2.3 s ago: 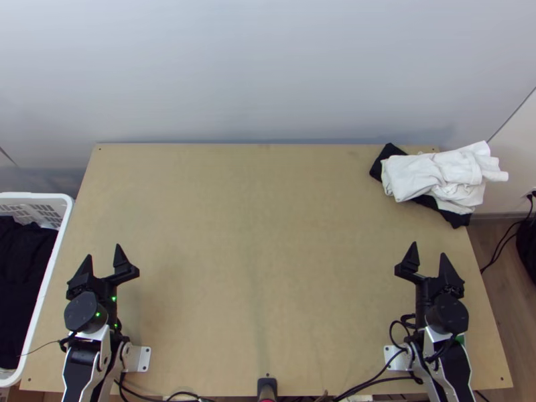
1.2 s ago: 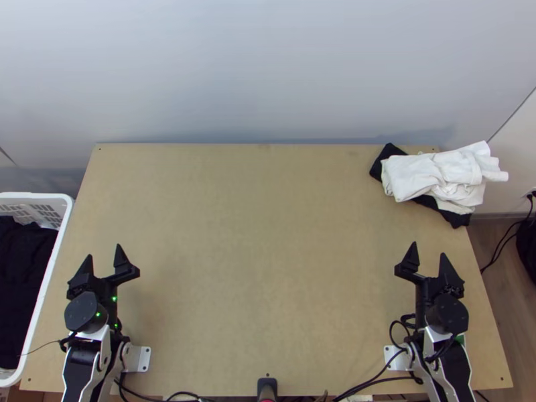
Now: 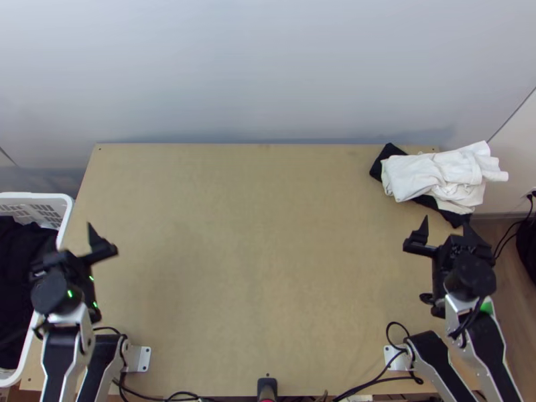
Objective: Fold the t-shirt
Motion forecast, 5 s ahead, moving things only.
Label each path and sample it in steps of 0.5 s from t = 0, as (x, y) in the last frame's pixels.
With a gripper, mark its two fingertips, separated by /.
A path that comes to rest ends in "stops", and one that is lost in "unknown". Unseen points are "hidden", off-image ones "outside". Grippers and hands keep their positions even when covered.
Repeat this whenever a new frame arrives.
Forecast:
black printed t-shirt: (18, 283) (18, 283) (18, 283) (18, 283) (18, 283) (18, 283) (18, 283) (18, 282) (17, 259) (31, 215) (98, 190)
robot's left gripper: (58, 234)/(95, 223) (22, 230)/(55, 210) outside/(4, 231) outside outside/(6, 280) (7, 303)/(17, 292) (15, 298)/(15, 298) outside outside outside (23, 93)/(23, 92)
robot's right gripper: (425, 215)/(466, 222) (423, 212)/(464, 219) (420, 213)/(461, 219) (413, 211)/(454, 214) (409, 210)/(450, 211) (405, 211)/(446, 210) (404, 211)/(444, 210) (404, 210)/(444, 209) (407, 201)/(449, 201) (419, 184)/(464, 187) (430, 176)/(478, 180)

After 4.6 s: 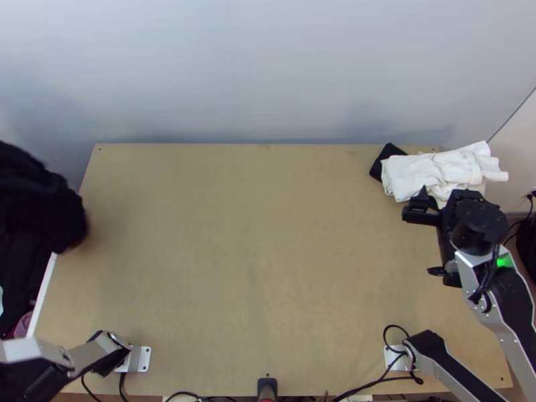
black printed t-shirt: (35, 206) (114, 186) (209, 213) (250, 222) (275, 229) stops
robot's left gripper: outside (64, 97)/(64, 97) (232, 156)/(232, 156) (332, 185)/(332, 185) (348, 203)/(357, 208) (308, 200)/(337, 212) (242, 218)/(269, 233) (202, 233)/(229, 243) (195, 249)/(219, 258) (204, 249)/(218, 254) (214, 242)/(214, 242)
robot's right gripper: (422, 184)/(467, 188) (431, 175)/(479, 180) (427, 172)/(474, 176) (437, 179)/(482, 186) (439, 186)/(481, 197) (407, 201)/(445, 208) (377, 219)/(412, 220) (370, 223)/(405, 223) (368, 224)/(403, 224) (368, 226)/(403, 225) (351, 240)/(384, 235)

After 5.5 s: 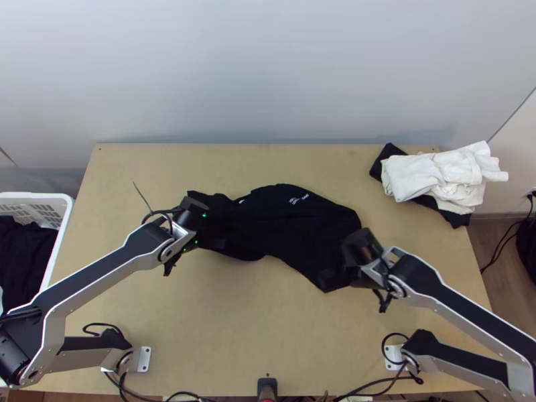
black printed t-shirt: (276, 229) (275, 229) (271, 224) (265, 193) (268, 131) (293, 146) (317, 162) (333, 178) (317, 194) (307, 208) (307, 216)
robot's left gripper: (204, 234)/(204, 234) (200, 233)/(200, 233) (196, 221)/(196, 221) (164, 150)/(164, 150) (109, 43)/(109, 43) outside outside (154, 63)/(154, 63) (181, 111)/(181, 111) (187, 130)/(187, 130) (193, 150)/(193, 150)
robot's right gripper: (318, 278)/(345, 270) (309, 284)/(332, 278) (317, 257)/(317, 257) (356, 173)/(356, 173) (411, 80)/(411, 80) outside outside (498, 72)/(498, 72) (412, 104)/(412, 104) (380, 125)/(380, 125) (356, 140)/(362, 142)

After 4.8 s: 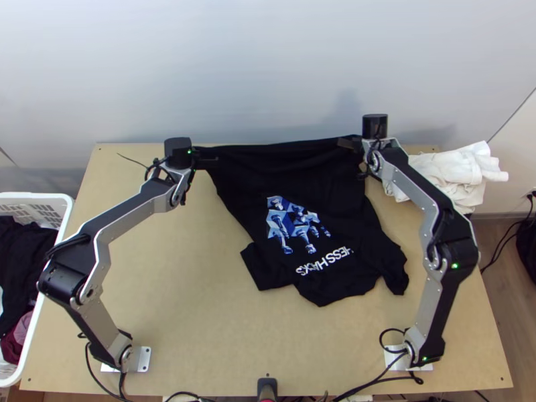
black printed t-shirt: (307, 214) (307, 218) (307, 218) (307, 218) (307, 219) (307, 219) (306, 219) (305, 216) (293, 194) (253, 145) (241, 114)
robot's left gripper: (192, 147)/(192, 147) (196, 153)/(196, 153) (195, 158)/(195, 158) (187, 168)/(187, 168) (187, 171)/(187, 171) (188, 174)/(188, 174) (189, 175)/(189, 175) (183, 167)/(183, 167) (152, 130)/(152, 130) (73, 62)/(73, 62) outside
robot's right gripper: (365, 139)/(365, 139) (343, 137)/(365, 142) (331, 148)/(361, 150) (277, 220)/(307, 208) (250, 286)/(274, 264) (248, 301)/(270, 279) (262, 285)/(274, 275) (273, 249)/(274, 249) (303, 176)/(303, 176) (381, 98)/(381, 98) (490, 41)/(490, 41)

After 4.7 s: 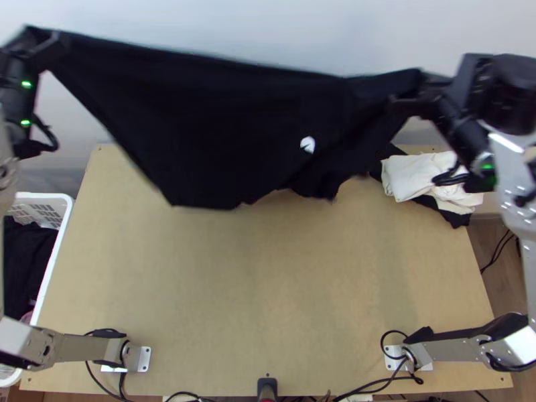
black printed t-shirt: (231, 119) (248, 111) (266, 144) (280, 207) (276, 222) (275, 214) (273, 209) (275, 212) (276, 215) stops
robot's left gripper: (28, 26)/(28, 26) outside outside outside (113, 146)/(113, 146) (145, 129)/(145, 129) (156, 122)/(156, 122) (164, 121)/(164, 121) (159, 133)/(181, 125) (148, 143)/(173, 132) (146, 200)/(172, 191)
robot's right gripper: (422, 69)/(422, 69) (535, 32)/(535, 32) outside outside (437, 137)/(437, 137) (392, 132)/(392, 132) (373, 123)/(373, 123) (366, 129)/(366, 129) (347, 133)/(372, 137) (357, 124)/(387, 131) (374, 129)/(408, 138)

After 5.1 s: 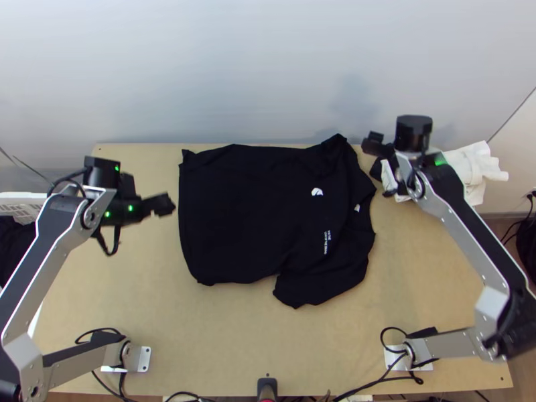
black printed t-shirt: (276, 217) (277, 216) (277, 216) (278, 215) (280, 213) (281, 211) (281, 210) (281, 209) stops
robot's left gripper: (149, 214)/(175, 206) (171, 257)/(198, 256) (182, 272)/(206, 273) (201, 257)/(201, 257) (200, 227)/(200, 227) (196, 216)/(196, 216) (197, 201)/(197, 201) (183, 201)/(207, 196) (181, 228)/(208, 226) (195, 225)/(220, 233) (194, 227)/(207, 233)
robot's right gripper: (377, 134)/(411, 143) (374, 161)/(409, 169) (370, 180)/(406, 185) (341, 219)/(374, 216) (311, 268)/(339, 258) (292, 307)/(315, 289) (285, 309)/(304, 293) (292, 291)/(293, 291) (299, 273)/(299, 273) (307, 265)/(307, 265) (311, 265)/(311, 264)

